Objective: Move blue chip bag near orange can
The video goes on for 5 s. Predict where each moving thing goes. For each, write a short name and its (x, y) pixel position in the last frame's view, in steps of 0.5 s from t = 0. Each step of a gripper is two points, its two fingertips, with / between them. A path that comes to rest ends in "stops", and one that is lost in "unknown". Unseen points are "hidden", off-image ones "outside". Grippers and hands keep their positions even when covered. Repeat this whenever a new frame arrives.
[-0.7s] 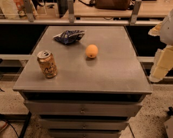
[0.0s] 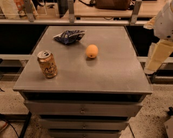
robot gripper: (144, 26)/(148, 72) (128, 16)/(133, 59) (112, 7)/(118, 46) (105, 6)/(113, 44) (99, 6)/(107, 42) (93, 6)/(102, 41) (87, 8)/(99, 41) (82, 9)/(94, 40) (75, 11)/(89, 41) (70, 16)/(84, 41) (70, 25)/(78, 39)

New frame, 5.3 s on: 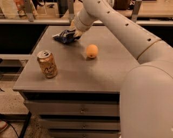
blue chip bag: (67, 36) (66, 37) (65, 38) (62, 41) (60, 44) (57, 47) (55, 49) (53, 51) (52, 53) (52, 54) (53, 55)
robot gripper: (71, 30)/(74, 36) (72, 33)/(74, 38) (73, 35)/(75, 39) (71, 38)/(73, 42) (69, 41)/(71, 45) (67, 44)/(69, 47) (65, 46)/(67, 49) (63, 47)/(66, 50) (62, 47)/(65, 51) (62, 48)/(65, 51) (56, 40)/(73, 56)

